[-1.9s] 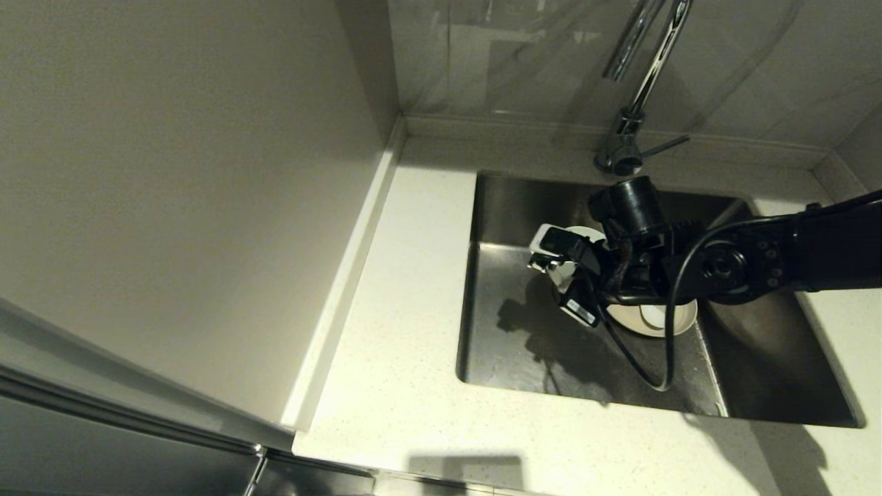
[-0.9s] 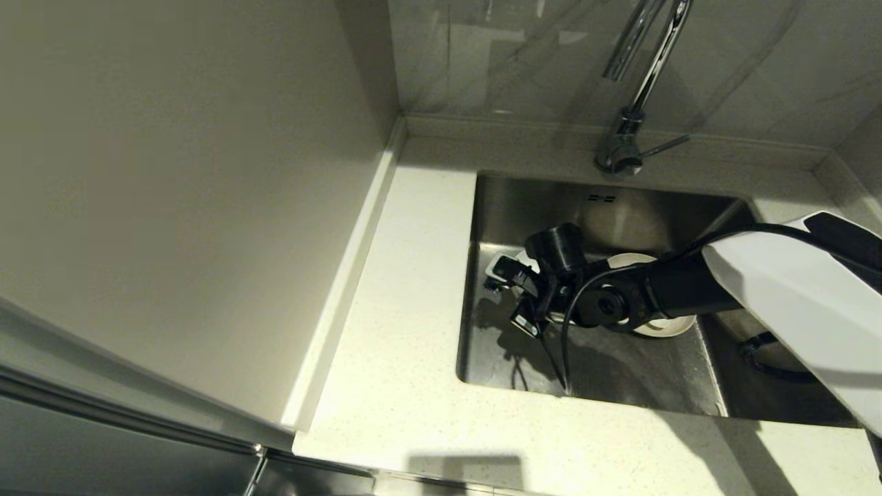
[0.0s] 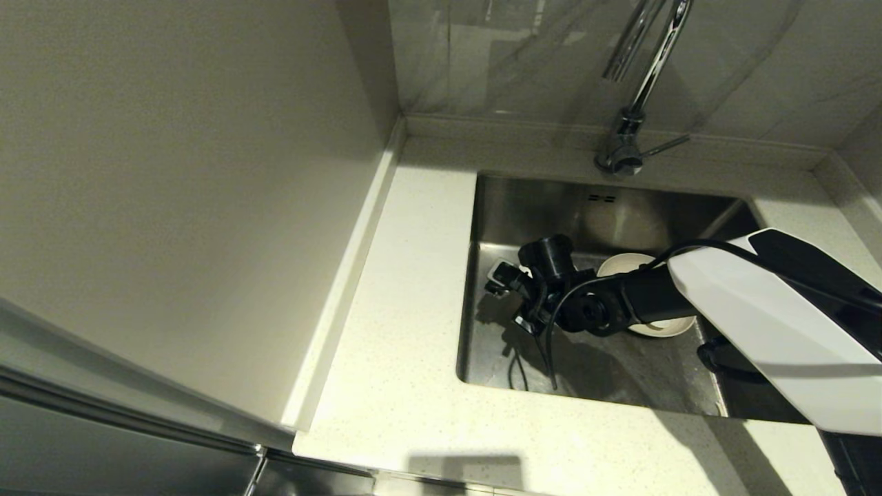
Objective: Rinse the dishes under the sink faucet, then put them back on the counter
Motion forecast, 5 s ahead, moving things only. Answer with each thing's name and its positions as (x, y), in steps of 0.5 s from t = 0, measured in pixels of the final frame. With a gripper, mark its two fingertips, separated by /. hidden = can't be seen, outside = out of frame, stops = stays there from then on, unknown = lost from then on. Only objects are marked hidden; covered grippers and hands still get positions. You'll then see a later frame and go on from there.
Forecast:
robot's right gripper: (530, 303)/(530, 302) (529, 311)/(542, 294) (527, 295)/(555, 266) (598, 280)/(628, 263) (696, 165)/(698, 164) (717, 125)/(719, 126) (701, 111)/(702, 111) (676, 135)/(677, 136) (670, 157)/(672, 157) (686, 100)/(687, 101) (661, 119)/(663, 119)

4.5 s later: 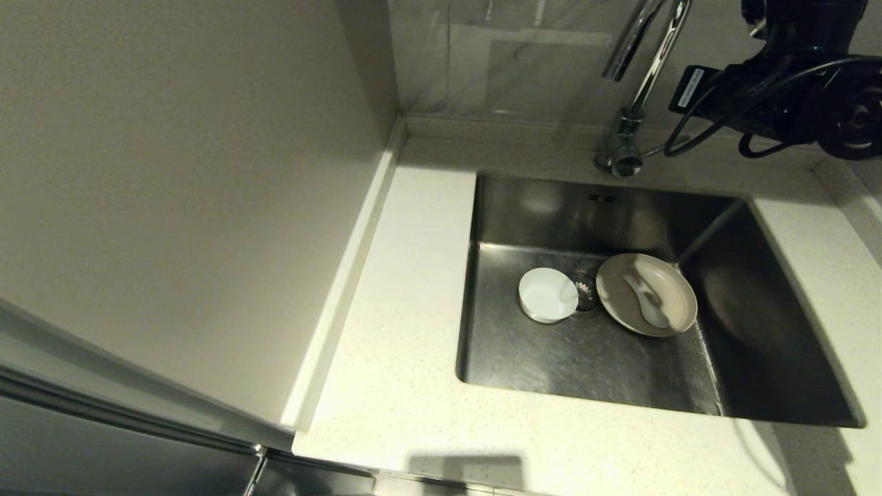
robot's right gripper: (685, 100)/(687, 100) (660, 122)/(661, 122) (652, 137)/(653, 137) (663, 166)/(665, 166) (694, 148)/(696, 148) (734, 134)/(735, 135) (729, 144)/(730, 145) (711, 128)/(711, 129) (686, 135)/(687, 136) (675, 144)/(676, 145) (669, 153)/(670, 154)

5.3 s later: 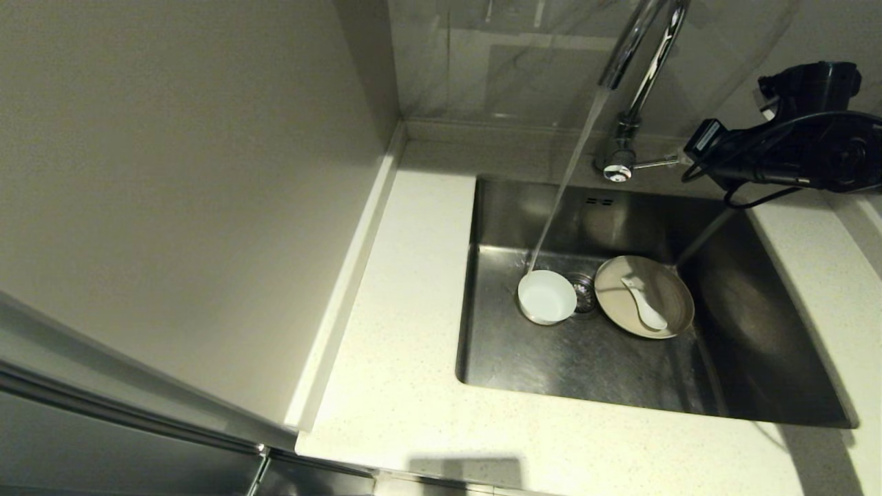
robot's right gripper: (668, 161)/(669, 162) (707, 127)/(708, 128) (809, 83)/(810, 84) (877, 261)/(880, 261) (873, 370)/(875, 370) outside outside outside outside stops

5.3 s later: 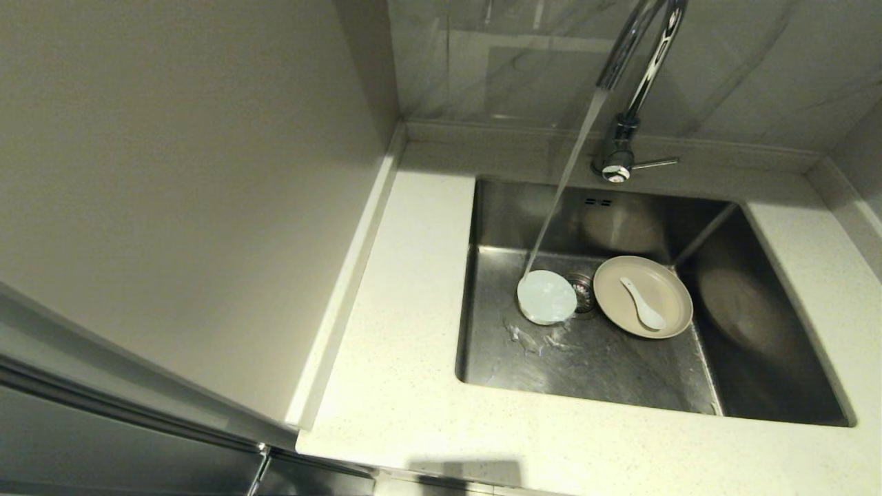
robot's right gripper: outside outside outside outside outside outside outside outside (825, 127)/(827, 128) (760, 174)/(762, 175) (676, 181)/(677, 182)

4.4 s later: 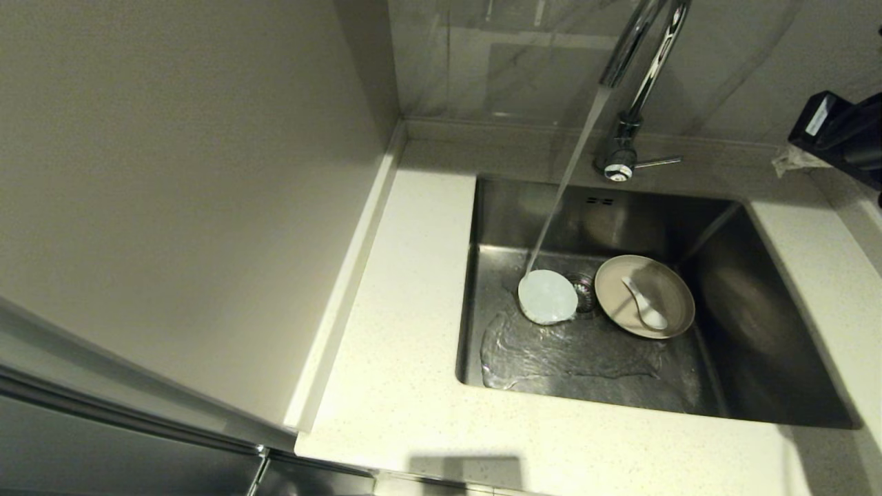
chrome faucet lever: (656, 163) (656, 163) (656, 163) (656, 163) (656, 163) (655, 153) (655, 144) stops
robot's right gripper: (781, 161)/(782, 162) (687, 189)/(688, 190) (663, 181)/(665, 181) (657, 169)/(658, 169) (659, 171)/(661, 172) (662, 166)/(663, 167) (659, 157)/(661, 158) (658, 145)/(660, 146) (678, 155)/(679, 155) (718, 247)/(720, 247) (776, 347)/(778, 347)

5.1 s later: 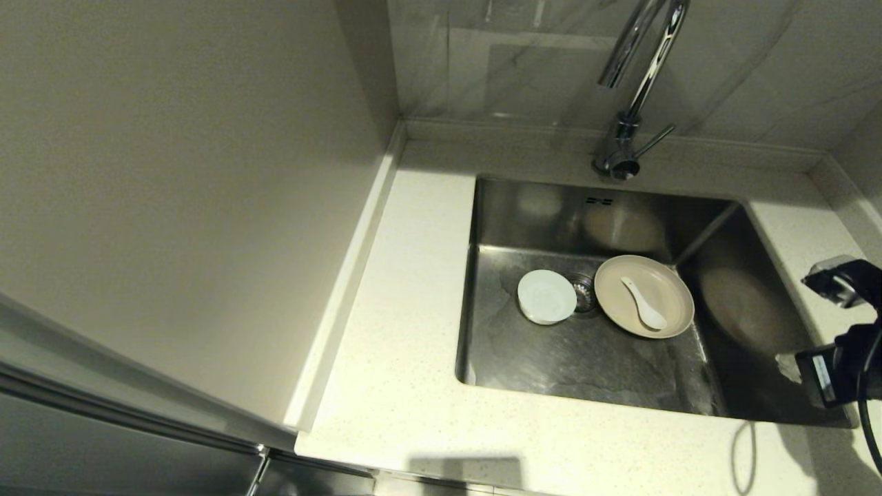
robot's right gripper: (783, 361)/(785, 361) (814, 363)/(816, 362) (693, 293)/(694, 292) (628, 289)/(644, 283) (596, 291)/(638, 285) (569, 305)/(617, 301) (559, 304)/(608, 300) (557, 300)/(607, 297) (554, 300)/(602, 299) (559, 305)/(588, 304) (575, 306)/(577, 306)

